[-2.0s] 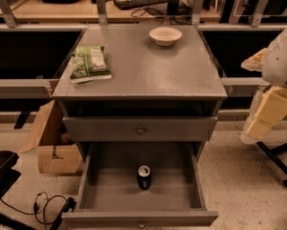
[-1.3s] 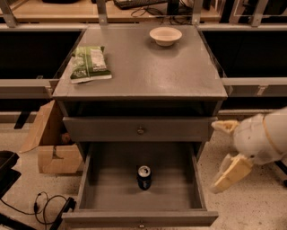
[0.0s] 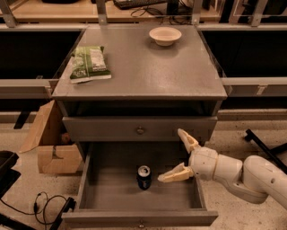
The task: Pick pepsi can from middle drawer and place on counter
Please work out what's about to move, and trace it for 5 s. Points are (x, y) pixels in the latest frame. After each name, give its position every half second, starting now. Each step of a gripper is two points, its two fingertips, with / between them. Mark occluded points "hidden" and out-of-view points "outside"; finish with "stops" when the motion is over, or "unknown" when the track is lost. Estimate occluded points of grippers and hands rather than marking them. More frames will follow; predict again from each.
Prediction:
blue pepsi can: (144, 177) (144, 177) (144, 177) (144, 177) (144, 177) (144, 177) (144, 177) (140, 181) (142, 180) (151, 175) (165, 146)
robot gripper: (159, 179)/(179, 131) (153, 180)/(171, 134) (147, 182)/(163, 138) (142, 183)/(155, 142) (141, 186)/(152, 146) (141, 190)/(151, 151) (140, 193)/(150, 159) (134, 189)/(142, 169) (135, 185)/(144, 169) (144, 177)/(154, 161) (158, 147)/(170, 131)

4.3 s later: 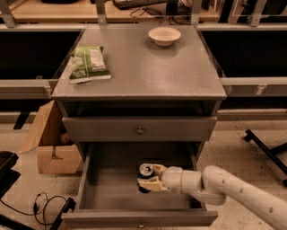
blue pepsi can: (145, 178) (161, 158) (174, 120) (168, 88) (162, 57) (159, 41) (161, 55) stops
robot gripper: (139, 181)/(148, 166) (153, 160)/(165, 144) (167, 120)/(180, 105) (159, 88)/(173, 74) (152, 55)/(165, 44) (148, 39)/(160, 29) (150, 53)/(162, 45) (153, 55)/(165, 46) (153, 55)/(165, 47) (149, 60)/(172, 43) (156, 62)/(188, 34)

